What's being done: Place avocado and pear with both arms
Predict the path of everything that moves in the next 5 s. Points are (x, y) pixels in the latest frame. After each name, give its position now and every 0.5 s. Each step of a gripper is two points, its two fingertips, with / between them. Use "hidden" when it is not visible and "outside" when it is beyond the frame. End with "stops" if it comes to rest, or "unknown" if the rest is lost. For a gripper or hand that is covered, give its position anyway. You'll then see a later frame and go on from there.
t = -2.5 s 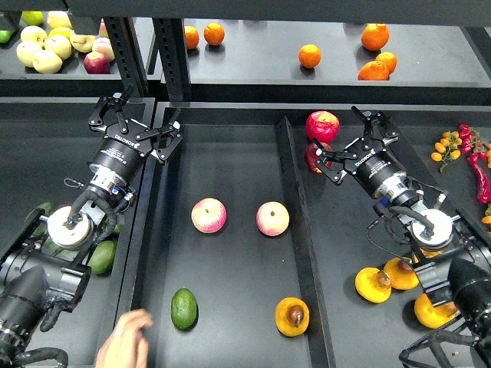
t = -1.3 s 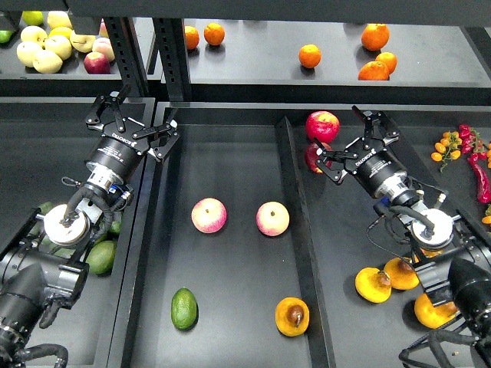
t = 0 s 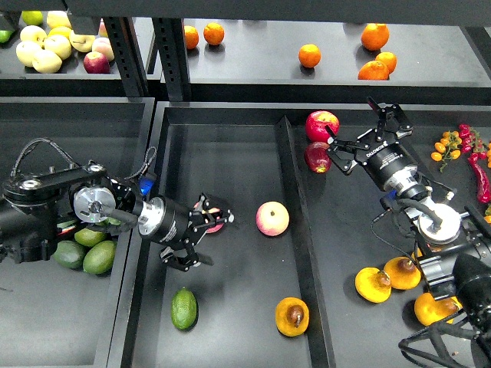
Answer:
green avocado: (184, 309) (184, 309) (184, 309) (184, 309) (185, 309) (188, 308) (189, 307) (184, 295) (165, 241) (135, 248) (104, 254)
left gripper: (234, 225)/(211, 263) (216, 261)/(181, 285) (200, 287)/(162, 306) (204, 294)/(165, 312) (205, 300)/(169, 318) (205, 305)/(177, 318) (205, 307)/(182, 318) (200, 294)/(177, 306) (180, 240)/(156, 254) (154, 244)/(127, 262) (126, 249)/(96, 270)

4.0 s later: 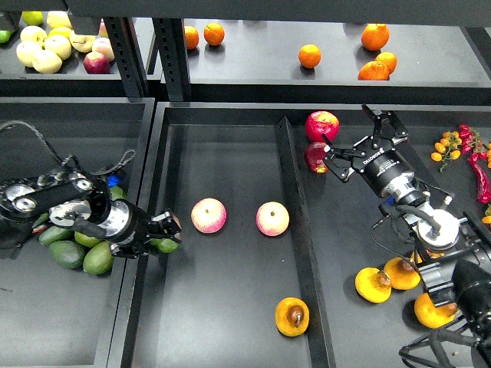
green avocado: (165, 241) (133, 248) (102, 255) (78, 261) (76, 263) (74, 294) (80, 311) stops
left gripper: (180, 240)/(156, 254) (152, 244)/(125, 262) (124, 249)/(94, 271) (107, 237)/(75, 265) (123, 175)/(93, 217) (149, 141)/(144, 181) (162, 92)/(199, 131) (146, 95)/(189, 130) (144, 96)/(187, 130) stops
right gripper: (363, 106)/(323, 136) (363, 105)/(322, 135) (362, 104)/(322, 135) (362, 103)/(321, 134) (360, 103)/(320, 134) (353, 108)/(315, 140) (351, 109)/(313, 141) (349, 110)/(311, 143) (289, 125)/(270, 171) (273, 170)/(282, 216) (293, 221)/(313, 262)

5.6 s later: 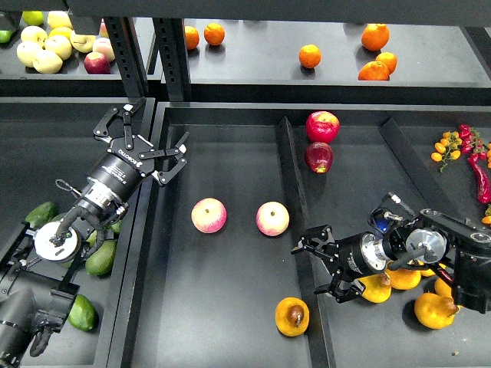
right gripper: (292, 251)/(315, 291) (292, 265)/(314, 306) (300, 271)/(321, 314) (301, 284)/(325, 326) (301, 297)/(327, 338) (294, 299)/(320, 340) (282, 303)/(306, 340) (282, 305)/(301, 336) (283, 309)/(296, 333) (280, 309)/(291, 330) (278, 304)/(287, 322)

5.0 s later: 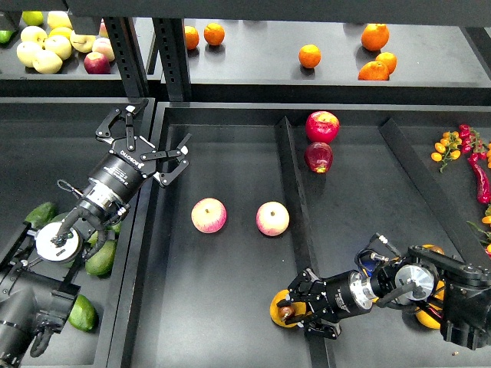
yellow pear: (288, 308) (296, 291) (315, 285) (331, 280) (342, 276) (341, 289) (339, 298) stops
right gripper: (278, 304)/(287, 322) (292, 284)/(298, 302) (317, 276)/(322, 294) (338, 270)/(341, 288) (349, 267)/(353, 284) (357, 257)/(362, 289) (367, 224)/(367, 268) (365, 158)/(349, 201) (360, 126)/(331, 164) (355, 117)/(319, 147) (358, 121)/(318, 149)

